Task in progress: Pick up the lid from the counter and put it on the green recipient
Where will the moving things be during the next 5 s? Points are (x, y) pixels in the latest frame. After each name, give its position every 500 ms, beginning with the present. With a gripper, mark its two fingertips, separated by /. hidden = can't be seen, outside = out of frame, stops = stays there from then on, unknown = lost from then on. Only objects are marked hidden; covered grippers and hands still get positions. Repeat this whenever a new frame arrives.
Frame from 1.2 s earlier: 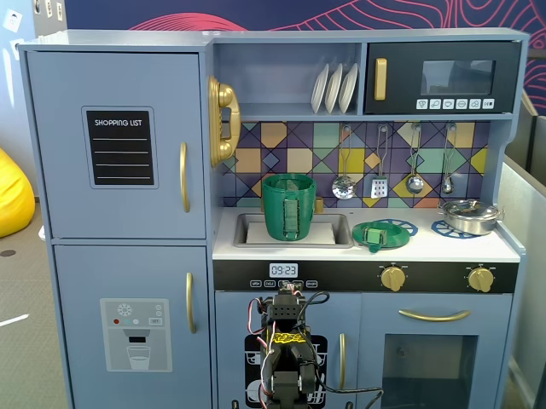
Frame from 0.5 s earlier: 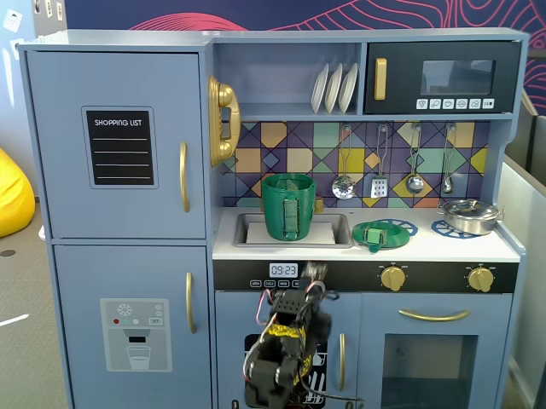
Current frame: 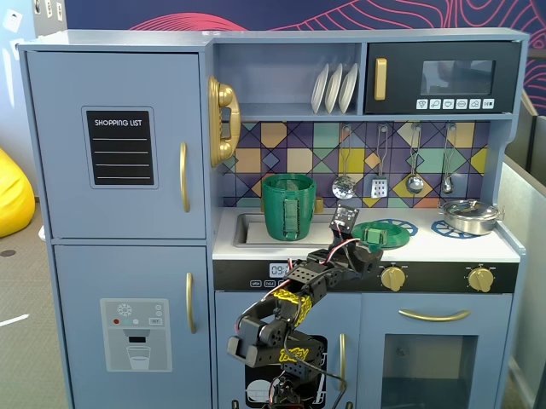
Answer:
green round lid: (381, 235) (381, 235) (381, 235) (367, 222) (333, 187) (302, 161) (289, 169) (288, 179) stops
black robot gripper: (361, 253)/(381, 252) (365, 247)/(381, 246) (369, 241)/(381, 240) (358, 223)/(368, 223) (327, 190)/(336, 190) (298, 164)/(308, 164) (287, 170)/(296, 170) (286, 178)/(298, 178) (284, 179)/(306, 179) (282, 196)/(306, 196) (287, 272)/(302, 272)

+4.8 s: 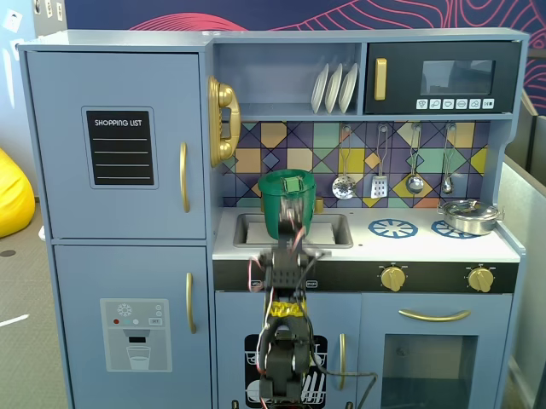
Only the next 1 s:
black robot gripper: (286, 254)/(306, 254) (288, 300)/(295, 300) (287, 300)/(292, 300)

